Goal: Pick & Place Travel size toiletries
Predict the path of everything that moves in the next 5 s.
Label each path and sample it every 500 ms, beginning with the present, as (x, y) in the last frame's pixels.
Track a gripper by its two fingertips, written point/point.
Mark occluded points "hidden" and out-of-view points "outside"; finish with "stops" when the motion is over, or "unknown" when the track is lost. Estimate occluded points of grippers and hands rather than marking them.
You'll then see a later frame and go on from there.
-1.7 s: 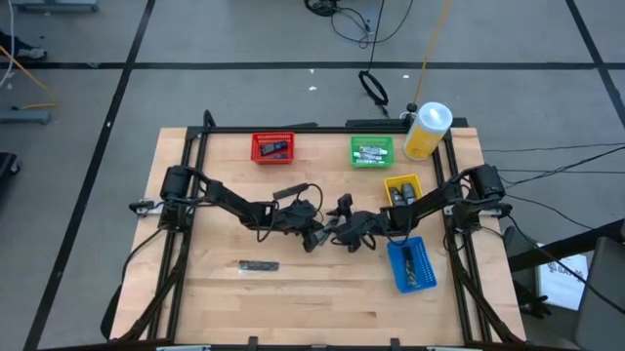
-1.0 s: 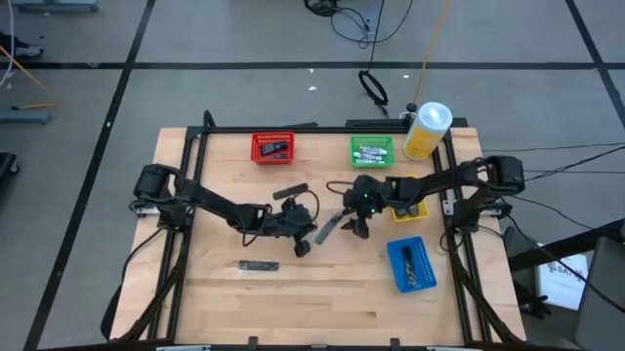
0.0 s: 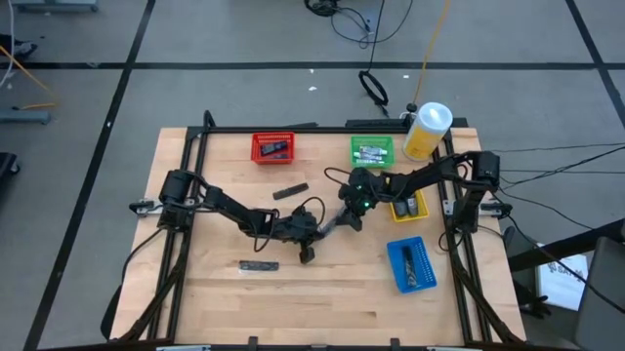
black comb in shiny wrapper: (329, 226) (343, 207) (380, 218) (414, 257) (415, 269) stops
robot's left gripper: (319, 237)/(319, 237) (308, 232)/(309, 238) (302, 206)/(307, 213) (304, 207)/(308, 214) (306, 208)/(310, 215) (306, 207)/(311, 214) (307, 207)/(312, 213) (308, 210)/(312, 217) (267, 200)/(272, 207) (238, 228)/(241, 236) (263, 258)/(263, 274)
robot's right gripper: (334, 224)/(335, 218) (337, 203)/(337, 203) (379, 207)/(379, 206) (429, 263)/(429, 262) (424, 272)/(424, 271) (420, 261)/(419, 260) (413, 260)/(406, 250) (379, 244)/(377, 232) (326, 228)/(326, 218) (306, 237)/(307, 224) (305, 239)/(305, 225)

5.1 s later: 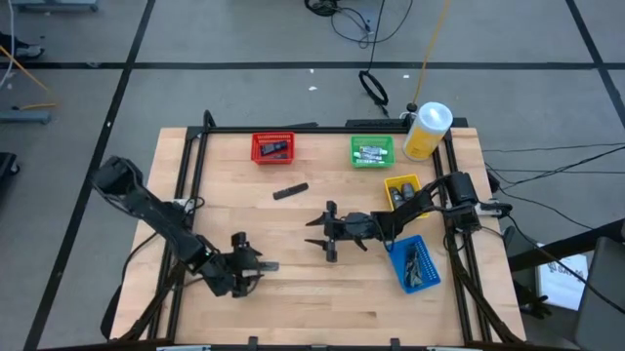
black comb in shiny wrapper: (259, 265) (259, 265) (259, 265) (268, 258) (283, 245) (288, 241) (290, 240) (329, 240) (368, 240) (407, 241) (430, 261)
robot's left gripper: (263, 256)/(264, 275) (267, 251)/(269, 268) (271, 246)/(273, 255) (278, 246)/(279, 246) (301, 243)/(301, 243) (305, 241)/(305, 241) (307, 239)/(307, 239) (309, 236)/(309, 238) (300, 216)/(304, 227) stops
robot's right gripper: (305, 239)/(305, 225) (305, 240)/(305, 227) (306, 241)/(306, 227) (306, 241)/(306, 227) (309, 241)/(308, 227) (306, 247)/(302, 232) (304, 244)/(302, 237) (305, 244)/(304, 244) (339, 231)/(339, 230) (416, 236)/(416, 236) (433, 257)/(433, 256)

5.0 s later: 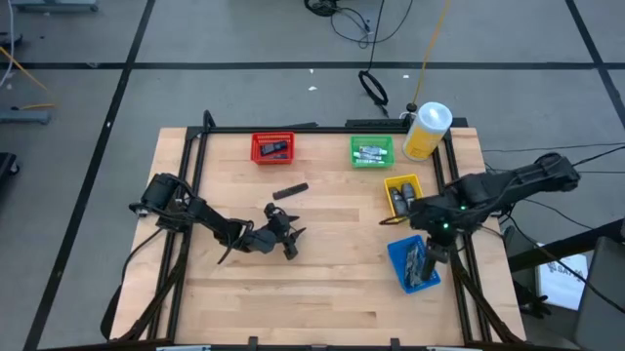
black comb in shiny wrapper: (430, 261) (422, 264) (416, 264) (411, 260) stops
robot's right gripper: (433, 257)/(433, 256) (422, 256)/(422, 255) (416, 255)/(416, 254) (411, 251)/(412, 243) (407, 247)/(411, 239) (406, 252)/(409, 244) (406, 257)/(414, 252) (400, 251)/(402, 246) (397, 231)/(397, 230) (406, 243)/(406, 243) (415, 244)/(415, 244)

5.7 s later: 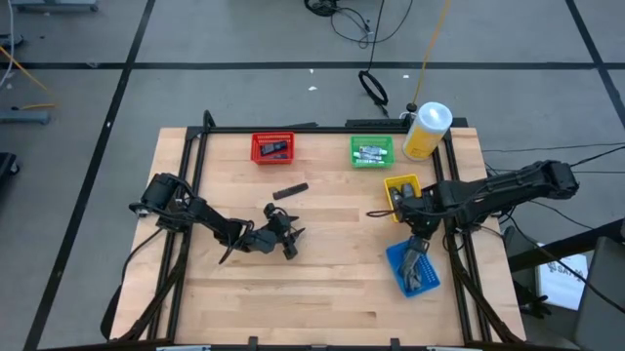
black comb in shiny wrapper: (411, 269) (410, 274) (409, 279) stops
black comb in shiny wrapper: (408, 261) (405, 266) (401, 271) (399, 272) (398, 273) (399, 273) (404, 274) (406, 274) (403, 275) stops
robot's right gripper: (418, 237)/(418, 237) (414, 255)/(414, 255) (402, 259)/(402, 257) (391, 259)/(392, 254) (381, 262)/(378, 252) (382, 263)/(381, 263) (390, 265)/(390, 265) (397, 265)/(397, 261) (385, 265)/(383, 256) (396, 260)/(394, 251) (403, 256)/(403, 256)

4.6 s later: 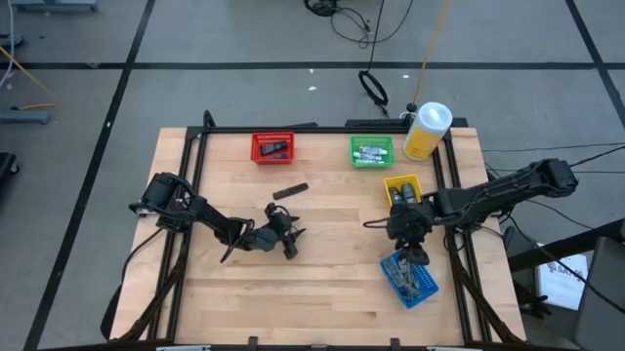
black comb: (290, 191) (290, 191) (290, 191) (290, 191) (290, 191) (290, 190) (290, 189) (290, 189) (290, 189) (294, 194) (303, 206)
robot's left gripper: (302, 218)/(307, 228) (302, 218)/(307, 228) (302, 218)/(307, 228) (302, 218)/(307, 228) (288, 196)/(294, 207) (286, 185)/(290, 195) (292, 194)/(295, 202) (296, 201)/(297, 202) (282, 179)/(283, 179) (292, 185)/(292, 185) (306, 206)/(307, 206)
robot's right gripper: (397, 259)/(395, 251) (410, 256)/(410, 255) (413, 249)/(412, 245) (407, 244)/(408, 236) (359, 221)/(359, 213) (337, 227)/(337, 220) stops

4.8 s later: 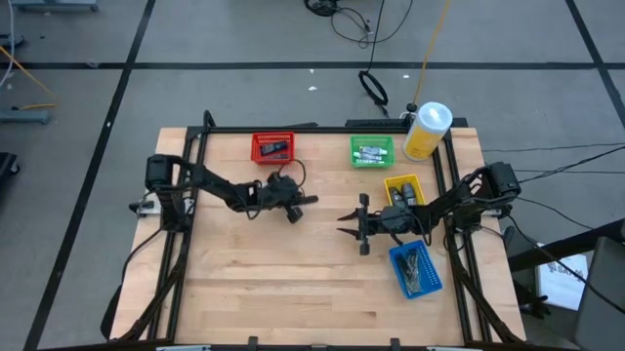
black comb: (300, 201) (308, 215) (315, 226) (316, 226) (318, 225) (316, 226) (312, 231) (310, 233) (311, 233) (313, 235) (314, 238)
robot's left gripper: (300, 197)/(300, 198) (311, 216)/(311, 217) (314, 226)/(314, 226) (314, 229)/(314, 229) (313, 230)/(313, 230) (313, 229)/(313, 229) (312, 227)/(312, 227) (306, 223)/(306, 223) (310, 227)/(310, 227) stops
robot's right gripper: (336, 228)/(336, 220) (330, 235)/(329, 226) (324, 237)/(322, 223) (320, 231)/(319, 218) (320, 226)/(319, 215) (320, 223)/(319, 212) (320, 227)/(318, 217) (319, 235)/(315, 223) (318, 232)/(312, 222) (313, 226)/(309, 215) (317, 231)/(313, 220)

